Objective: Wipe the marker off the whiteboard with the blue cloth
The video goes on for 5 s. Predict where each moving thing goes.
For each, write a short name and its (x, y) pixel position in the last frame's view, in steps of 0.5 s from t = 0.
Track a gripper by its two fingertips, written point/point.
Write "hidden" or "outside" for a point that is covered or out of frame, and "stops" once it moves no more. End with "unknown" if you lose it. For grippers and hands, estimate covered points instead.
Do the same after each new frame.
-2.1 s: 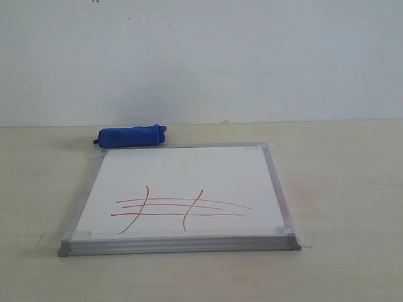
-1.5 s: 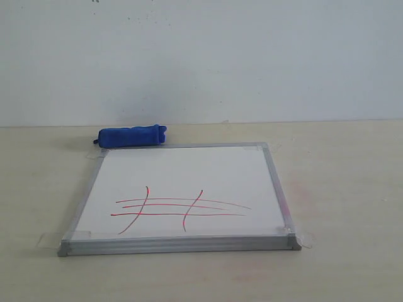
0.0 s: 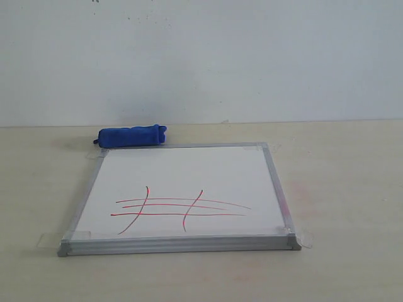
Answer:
robot's left gripper: outside outside outside outside outside (46, 38)/(49, 39) (101, 64)/(103, 66) (111, 103)/(113, 104) (121, 111)/(122, 112) (153, 119)/(154, 120) (127, 122)/(128, 124)

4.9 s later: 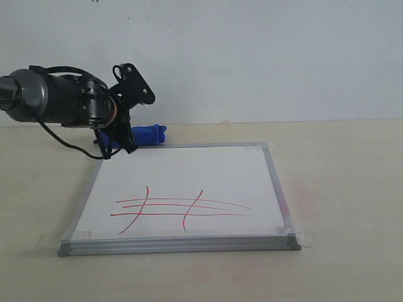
robot's left gripper: (124, 117)/(125, 119) (127, 119)/(128, 121) (121, 119)/(132, 142) (131, 129)/(145, 154) (128, 117)/(143, 141) (118, 121)/(134, 143) (118, 124)/(133, 142) (121, 127)/(132, 142) (126, 134)/(127, 135) (121, 126)/(133, 146) (118, 133)/(129, 151)

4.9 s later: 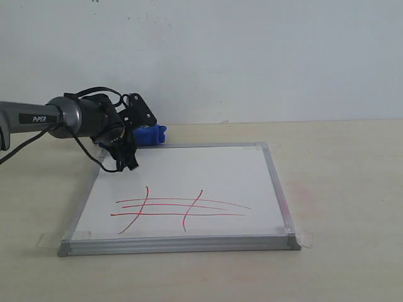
rolled blue cloth: (132, 137) (132, 137) (132, 137) (121, 116) (101, 112) (96, 150) (116, 178) (144, 185) (155, 190) (144, 190) (158, 192)
robot's left gripper: (119, 133)/(130, 151) (114, 127)/(126, 144) (115, 131)/(126, 146) (110, 107)/(113, 109) (81, 103)/(84, 105) (74, 159)/(78, 160) (93, 193)/(97, 195) (124, 201)/(127, 202) (124, 195)/(127, 197) (118, 201)/(121, 203) (160, 204)/(163, 207)

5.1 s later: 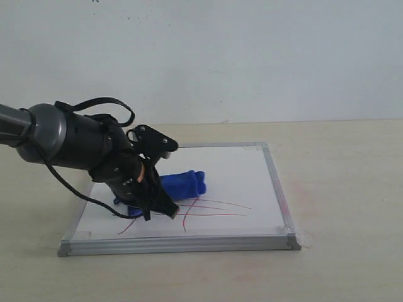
rolled blue cloth: (162, 192) (163, 178) (168, 181) (174, 183) (131, 176) (134, 175) (155, 176) (142, 167) (154, 171) (166, 174) (150, 171)
robot's left gripper: (148, 199)/(152, 201) (151, 186)/(154, 187) (119, 184)/(123, 186) (156, 193)/(160, 195) (120, 185)/(123, 187) (142, 181)/(145, 183) (166, 196)/(168, 198) (130, 177)/(133, 178) (137, 179)/(140, 181) (154, 182)/(157, 184) (143, 178)/(146, 179)

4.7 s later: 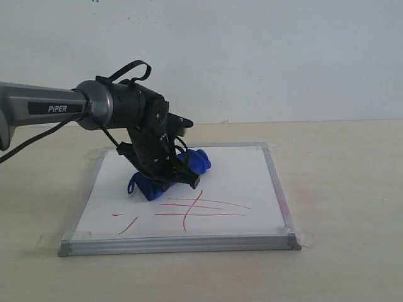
rolled blue cloth: (171, 174) (131, 169) (128, 185) (121, 198) (158, 209) (138, 212) (177, 213) (228, 213) (236, 212) (238, 211) (193, 206)
robot's left gripper: (168, 189)/(171, 190) (119, 181)/(122, 182) (149, 203)/(152, 204) (105, 218)/(108, 219) (162, 235)/(165, 236) (113, 236)/(117, 237) (213, 242)/(217, 244) (233, 240)/(236, 241) (152, 236)/(156, 237) (210, 235)/(213, 235) (165, 225)/(168, 226)

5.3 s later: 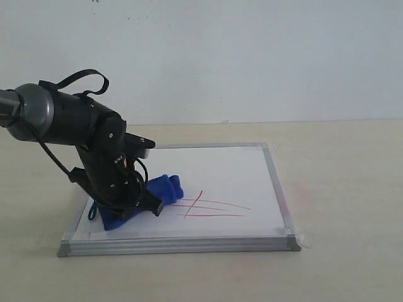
rolled blue cloth: (139, 201) (244, 212) (150, 194) (262, 213) (215, 201) (209, 200) (238, 211) (216, 201) (240, 194) (264, 190) (224, 184)
robot's left gripper: (125, 219)/(128, 220) (231, 232)/(234, 233) (138, 210)/(141, 212) (250, 231)/(253, 233) (203, 217)/(206, 219) (177, 199)/(180, 201) (216, 218)/(219, 221) (226, 225)/(230, 227) (216, 201)/(219, 202) (271, 206)/(275, 206) (219, 200)/(222, 200)

